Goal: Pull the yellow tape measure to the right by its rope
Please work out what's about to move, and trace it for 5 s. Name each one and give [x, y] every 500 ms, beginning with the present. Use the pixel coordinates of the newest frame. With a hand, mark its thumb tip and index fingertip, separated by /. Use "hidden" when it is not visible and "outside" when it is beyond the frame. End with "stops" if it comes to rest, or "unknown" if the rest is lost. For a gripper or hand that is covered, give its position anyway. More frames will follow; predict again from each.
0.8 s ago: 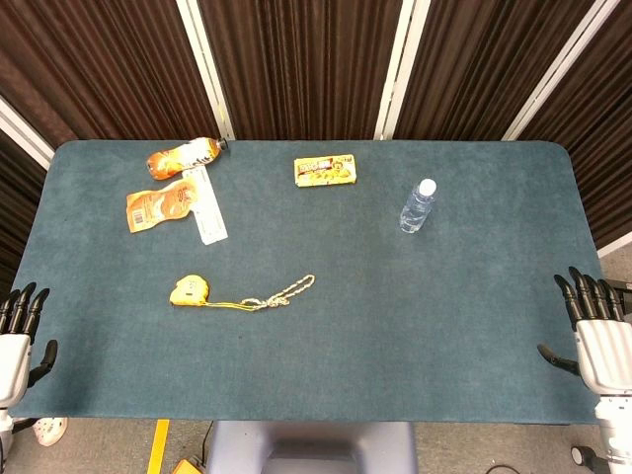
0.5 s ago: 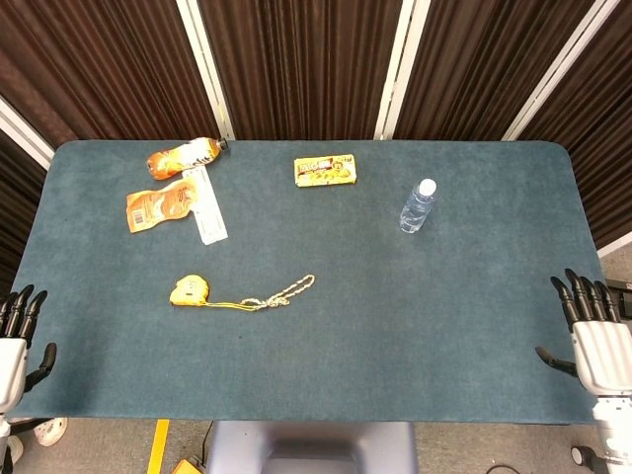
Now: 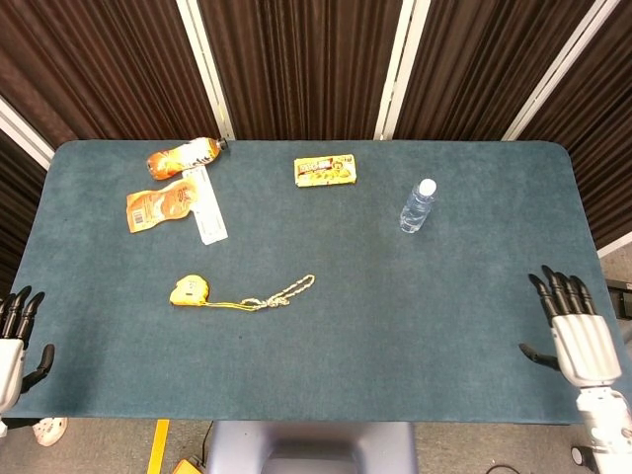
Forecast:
left robot hand: [49, 347]/[41, 293] [44, 347]/[37, 294] [42, 348]/[34, 296] [35, 349]/[26, 296] [26, 349]/[15, 296] [21, 349]/[6, 296] [17, 350]/[2, 297] stops
right robot hand: [521, 346]/[530, 276] [451, 318]/[439, 257] [386, 292]/[373, 253] [347, 281]/[337, 255] [326, 284]/[316, 261] [314, 286]/[305, 268] [308, 285]/[302, 272] [310, 282]/[306, 273] [313, 280]/[308, 272] [313, 283]/[309, 275] [322, 283]/[319, 276]

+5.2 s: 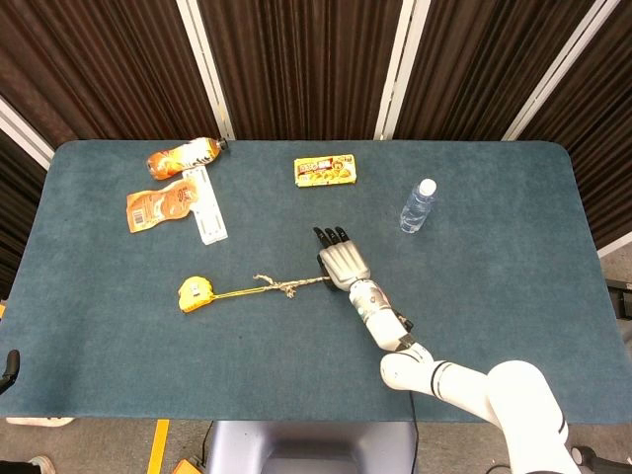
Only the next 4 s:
yellow tape measure: [196, 293] [213, 295] [254, 297] [315, 307] [385, 314] [426, 316] stops
knotted beige rope: [291, 284] [312, 286] [355, 302] [420, 310] [497, 305] [539, 301] [494, 300] [472, 300] [467, 300]
left robot hand: [14, 352]/[0, 299] [14, 354]/[0, 300] [19, 352]/[2, 300] [28, 354]/[16, 300] [34, 354]/[24, 300] [35, 353]/[25, 299] [34, 353]/[24, 299] [34, 353]/[25, 299] [41, 352]/[33, 298]
right robot hand: [328, 281]/[325, 275] [350, 285]/[347, 279] [396, 307]/[393, 301] [462, 317]/[460, 310] [540, 308]/[542, 300] [583, 303]/[587, 295] [498, 296]/[498, 284] [482, 313]/[480, 254] [537, 342]/[554, 275]

